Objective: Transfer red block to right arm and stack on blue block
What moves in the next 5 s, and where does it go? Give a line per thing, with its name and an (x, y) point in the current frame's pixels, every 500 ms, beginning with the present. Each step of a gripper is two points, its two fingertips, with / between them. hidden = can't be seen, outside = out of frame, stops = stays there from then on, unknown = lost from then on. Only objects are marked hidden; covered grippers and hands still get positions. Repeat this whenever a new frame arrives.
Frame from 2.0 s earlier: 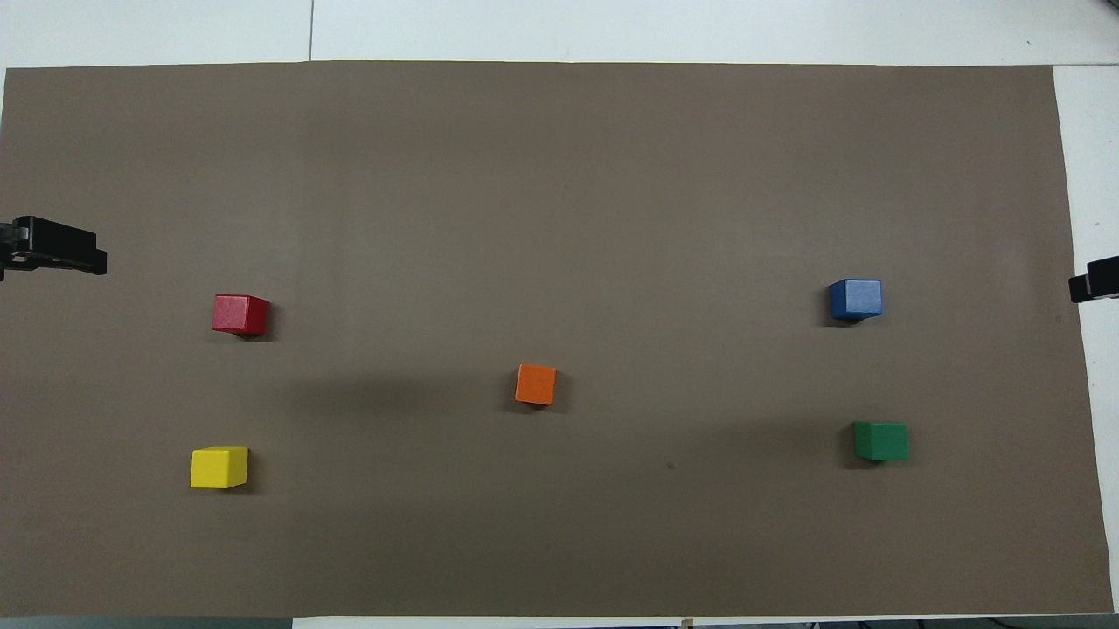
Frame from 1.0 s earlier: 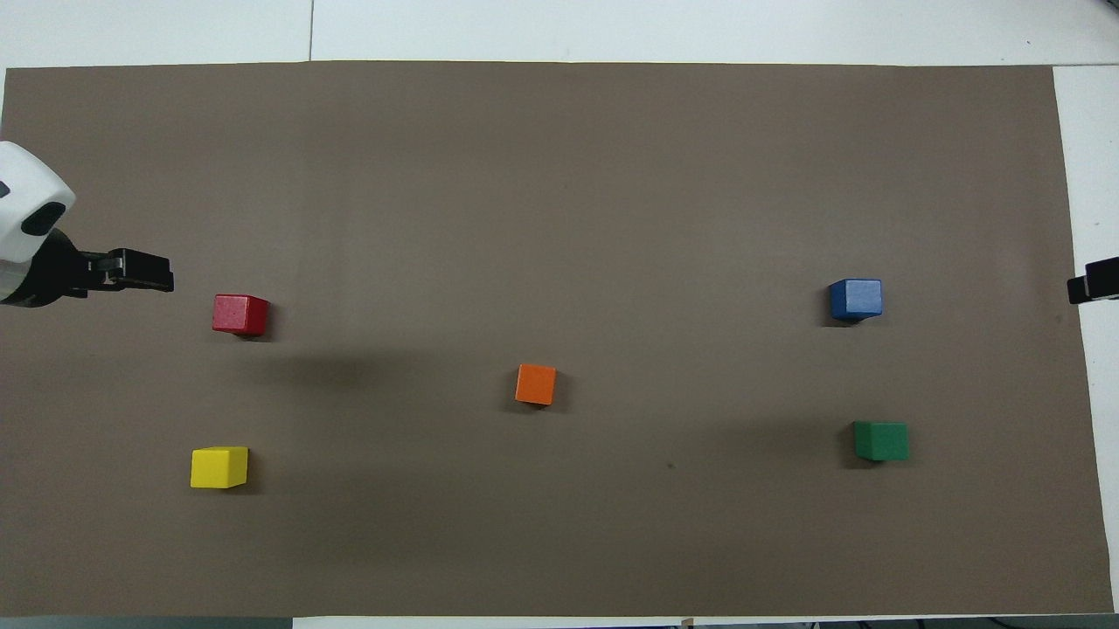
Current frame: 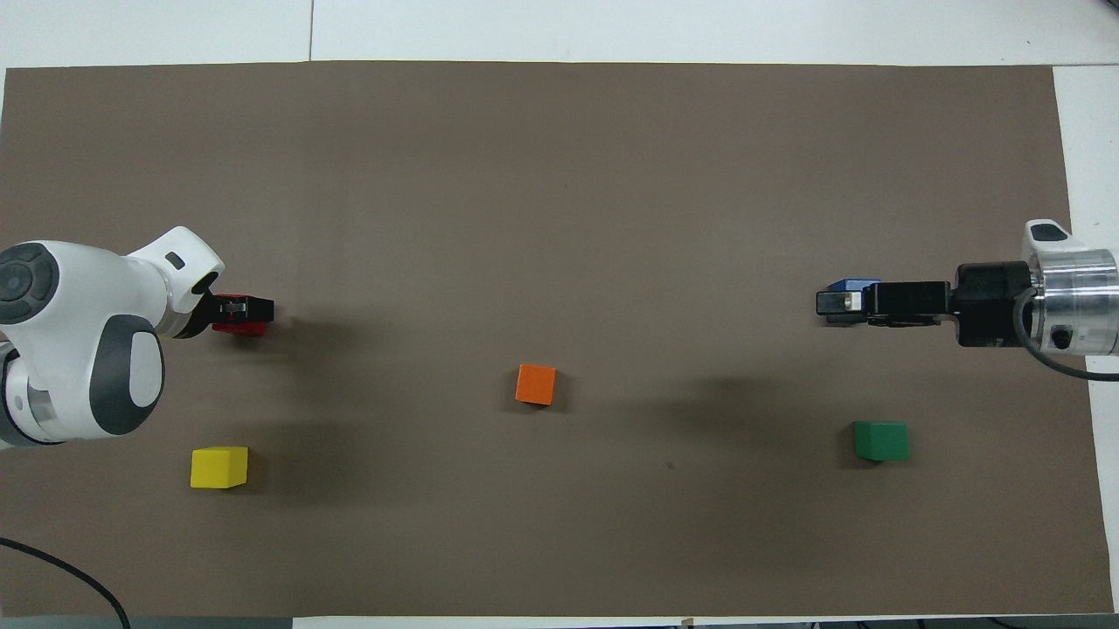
red block: (240, 314) (235, 316) (268, 319) (397, 365) (451, 347) (506, 389) (518, 411) (512, 412) (505, 407) (509, 384) (530, 322)
robot's left gripper: (255, 310)/(192, 311) (244, 308)/(208, 315) (298, 296)/(260, 328) (412, 351)/(395, 408) (461, 315)/(468, 373) (513, 365)/(519, 422) (512, 384)/(516, 440) (510, 383)/(511, 439) (461, 347)/(458, 446) (264, 277)/(248, 370) (131, 291)/(59, 351)
robot's right gripper: (811, 316)/(809, 306) (721, 354)/(764, 349) (611, 371)/(685, 362) (554, 390)/(634, 381) (525, 396)/(602, 393) (488, 394)/(558, 392) (474, 402)/(530, 399) (481, 397)/(524, 397) (477, 392)/(518, 391) (479, 367)/(522, 363) (499, 310)/(540, 293)

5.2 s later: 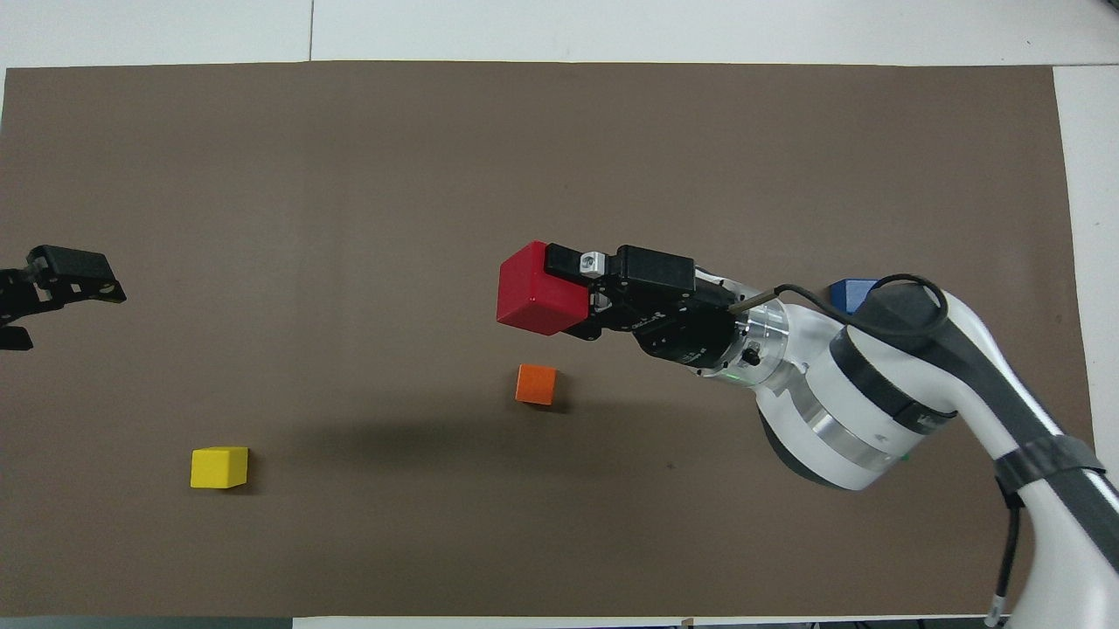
red block: (542, 290) (595, 292) (621, 297) (649, 303) (678, 308) (690, 312) (699, 315) (709, 318) (720, 322) (731, 325) (741, 328)
robot's left gripper: (97, 285)/(6, 331) (87, 245)/outside (110, 286)/(8, 294) (102, 279)/outside (102, 278)/(0, 288) (104, 279)/(2, 288) (104, 279)/(3, 288) (104, 279)/(3, 288) stops
robot's right gripper: (514, 282)/(549, 257) (584, 287)/(580, 263) (680, 297)/(655, 285) (680, 297)/(655, 285) (689, 301)/(661, 290) (696, 303)/(667, 295) (696, 303)/(667, 295) (717, 310)/(685, 306) (723, 311)/(690, 309) (723, 311)/(690, 309) (751, 317)/(716, 318)

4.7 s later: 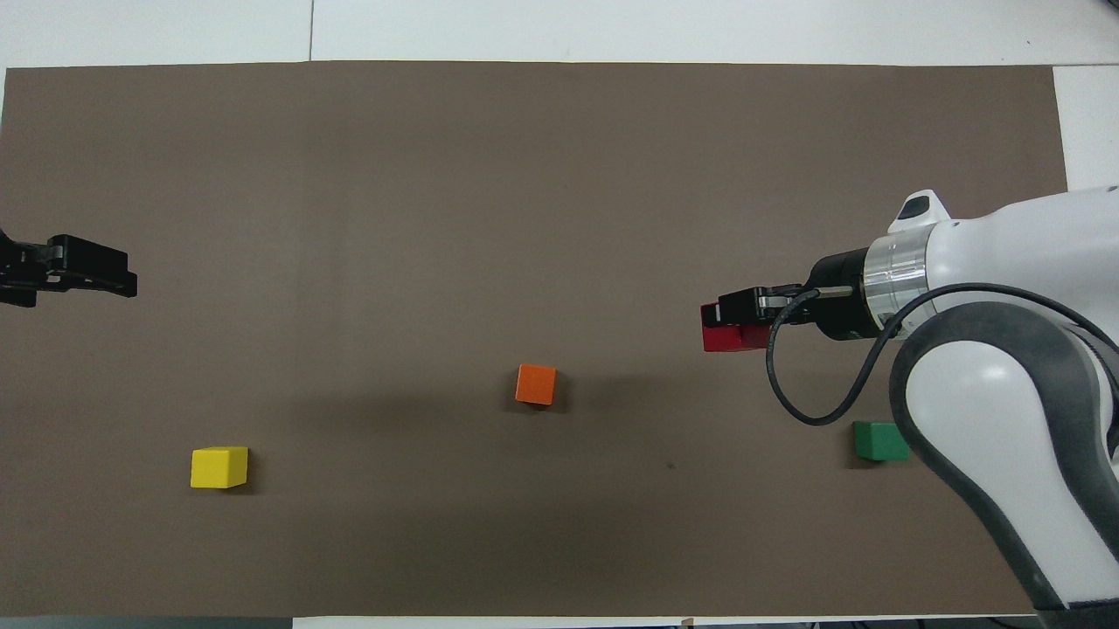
red block: (734, 327) (744, 329) (754, 331) (763, 334) (789, 336) (799, 337) (808, 343) (841, 349) (843, 349) (907, 328) (913, 312)
robot's right gripper: (742, 316)/(708, 316) (751, 317)/(716, 318) (751, 317)/(716, 318) (772, 320)/(735, 323) (784, 320)/(746, 324) (784, 320)/(746, 324) (806, 328)/(766, 331) (851, 337)/(814, 335) (866, 330)/(825, 330) (918, 312)/(871, 316) (948, 305)/(898, 309)

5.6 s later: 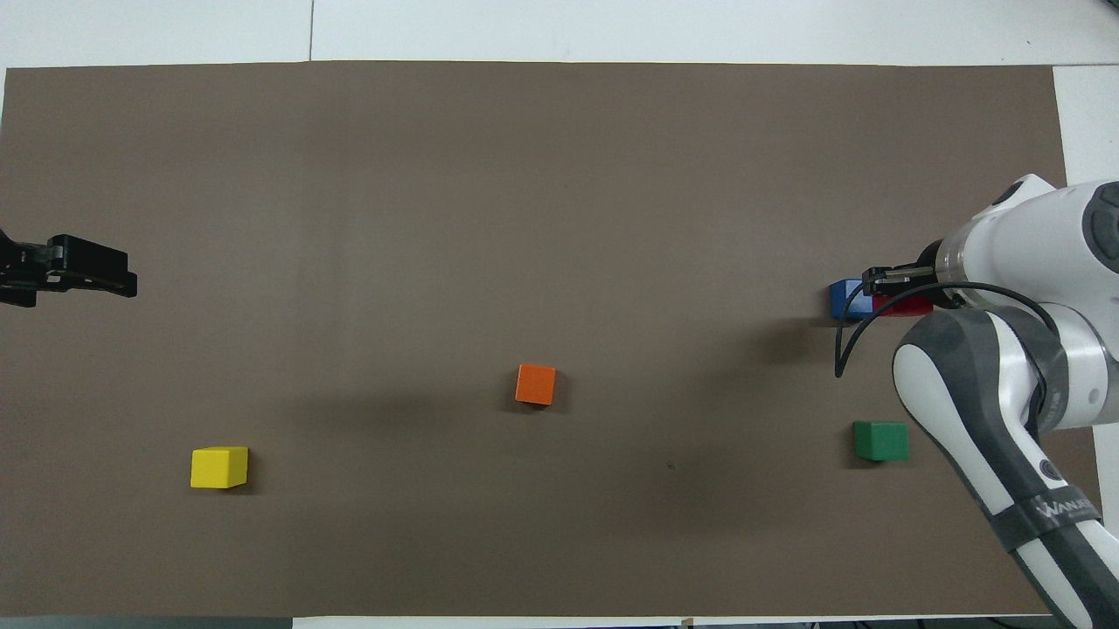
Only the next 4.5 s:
red block: (902, 295) (881, 284) (873, 283) stops
robot's right gripper: (917, 287)/(873, 289) (895, 273)/(853, 275) (886, 274)/(846, 275) (888, 277)/(848, 279) (889, 278)/(850, 279) (890, 279)/(845, 278) (907, 271)/(841, 270) (997, 234)/(915, 240) (1117, 276)/(1018, 279) outside/(1043, 320)

